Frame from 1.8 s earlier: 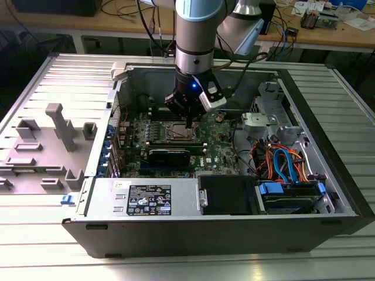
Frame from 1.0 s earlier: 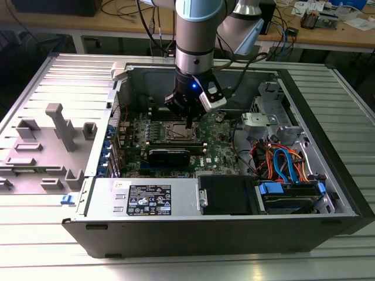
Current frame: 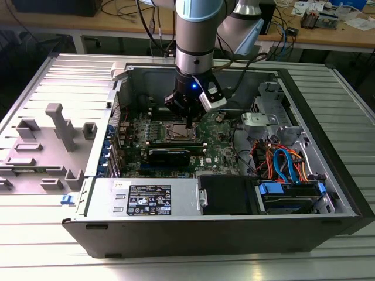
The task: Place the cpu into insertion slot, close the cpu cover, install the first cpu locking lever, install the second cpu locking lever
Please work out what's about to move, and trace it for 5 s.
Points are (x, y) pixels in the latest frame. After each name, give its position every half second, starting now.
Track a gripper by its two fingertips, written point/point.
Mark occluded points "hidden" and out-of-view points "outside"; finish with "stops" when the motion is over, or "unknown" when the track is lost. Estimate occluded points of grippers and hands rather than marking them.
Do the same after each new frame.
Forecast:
gripper: (189, 126)/(189, 126) (189, 124)/(189, 124) (189, 125)/(189, 125) (189, 129)/(189, 129) (189, 130)/(189, 130) (189, 128)/(189, 128) (189, 130)/(189, 130) (189, 132)/(189, 132) (186, 132)/(186, 132) (183, 132)/(183, 132) (177, 132)/(176, 132)

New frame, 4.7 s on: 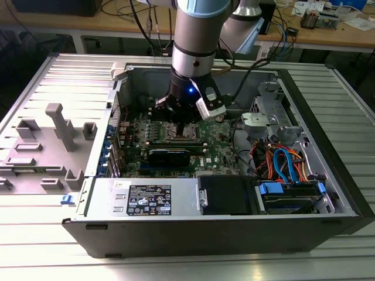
gripper: (180, 132)/(180, 132) (175, 132)/(175, 132) (173, 134)/(173, 134) (171, 135)/(170, 135) (169, 137)/(169, 137) (169, 138)/(168, 138) stops

